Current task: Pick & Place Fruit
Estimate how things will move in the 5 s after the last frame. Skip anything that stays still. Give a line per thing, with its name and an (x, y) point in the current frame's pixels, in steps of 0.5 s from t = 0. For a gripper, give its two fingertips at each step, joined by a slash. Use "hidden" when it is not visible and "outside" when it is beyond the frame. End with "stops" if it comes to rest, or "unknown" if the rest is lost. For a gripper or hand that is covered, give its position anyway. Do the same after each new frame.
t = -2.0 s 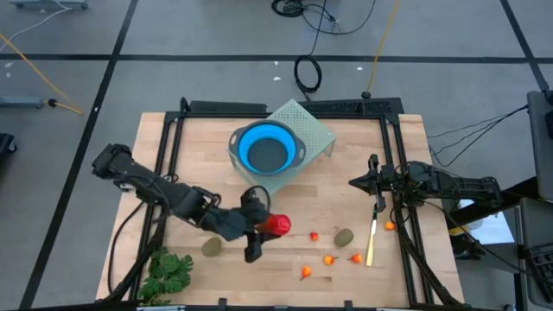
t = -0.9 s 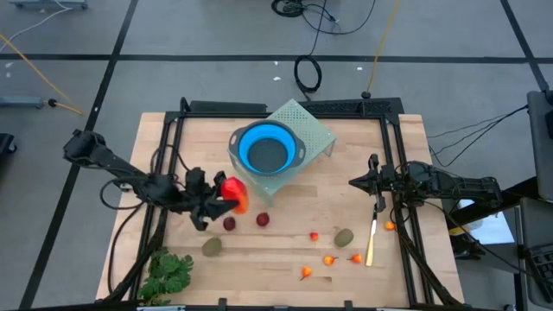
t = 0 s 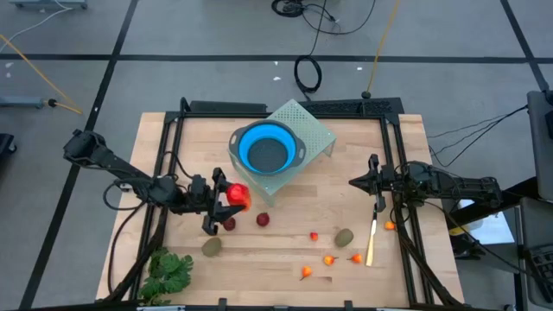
red-orange bell pepper: (239, 197) (242, 179) (246, 160) (249, 143) (258, 133) (270, 136) (272, 142) (272, 145) stops
robot's left gripper: (247, 189)/(245, 206) (242, 172)/(248, 188) (245, 149)/(254, 164) (250, 132)/(257, 146) (261, 123)/(267, 138) (274, 129)/(278, 144) (272, 133)/(277, 148) (274, 138)/(278, 152) (272, 142)/(276, 156) (272, 140)/(275, 155) (268, 137)/(272, 152)

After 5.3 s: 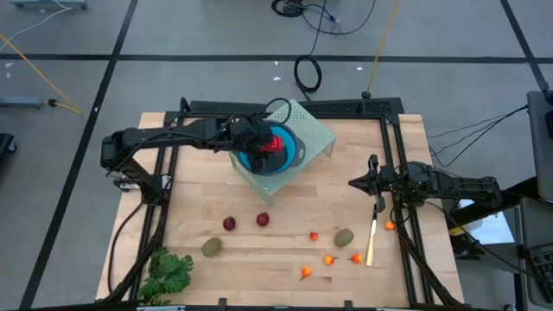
robot's left gripper: (268, 137)/(271, 152) (267, 137)/(271, 151) (266, 135)/(272, 153) (263, 127)/(270, 144) (256, 130)/(264, 140) (259, 162)/(261, 166) (251, 201)/(251, 201) (236, 232)/(236, 232) (223, 237)/(224, 239) (214, 232)/(224, 240) (211, 230)/(227, 244)

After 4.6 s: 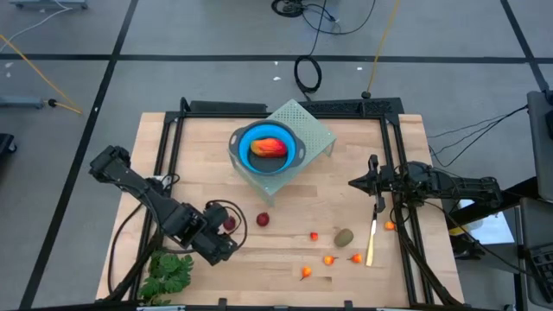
robot's left gripper: (213, 231)/(225, 241) (211, 230)/(227, 244) (203, 232)/(219, 245) (202, 233)/(218, 247) (202, 233)/(219, 247) (204, 230)/(221, 245) (207, 232)/(222, 249) (203, 236)/(218, 254) (202, 238)/(216, 256) (202, 241)/(213, 256) (202, 244)/(209, 253)

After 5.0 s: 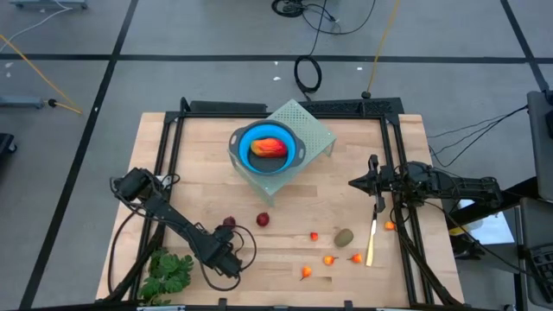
brown kiwi: hidden hidden hidden hidden hidden hidden hidden hidden (255, 229) (258, 226) (266, 219)
robot's left gripper: (202, 244)/(209, 253) (205, 243)/(212, 252) (218, 226)/(227, 234) (232, 222)/(242, 227) (242, 239)/(251, 239) (248, 249)/(258, 247) (247, 236)/(255, 243) (253, 232)/(255, 246) (259, 219)/(257, 232) (260, 216)/(258, 229) (269, 213)/(274, 227)

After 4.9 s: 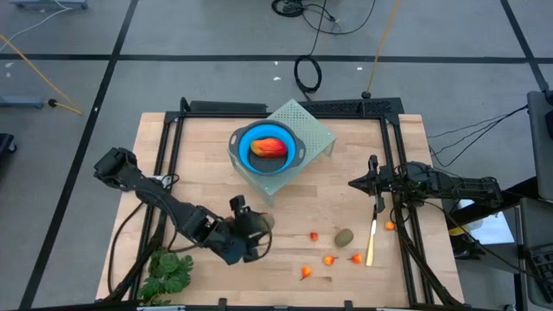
brown kiwi: (264, 223) (272, 204) (271, 169) hidden hidden hidden (268, 154) (268, 156) stops
robot's left gripper: (267, 215)/(270, 230) (280, 196)/(286, 210) (270, 162)/(278, 175) (261, 139)/(267, 152) (260, 129)/(264, 142) (264, 141)/(267, 154) (267, 151)/(269, 164) stops

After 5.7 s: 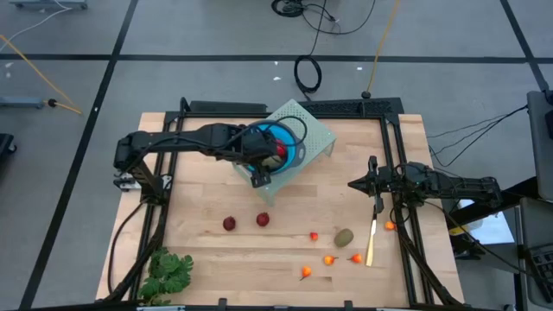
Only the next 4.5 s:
robot's left gripper: (265, 149)/(269, 166) (256, 141)/(263, 157) (258, 156)/(258, 157) (258, 162)/(258, 162) (256, 174)/(256, 174) (241, 175)/(241, 175) (226, 178)/(226, 179) (213, 176)/(213, 177) (206, 176)/(206, 176) (202, 176)/(202, 176)
robot's right gripper: (348, 185)/(348, 185) (348, 184)/(348, 184) (348, 184)/(348, 184) (348, 185)/(348, 185) (349, 190)/(349, 190) (347, 192)/(347, 192) (339, 191)/(339, 191) (335, 204)/(335, 204) (334, 225)/(334, 225) (333, 234)/(333, 234)

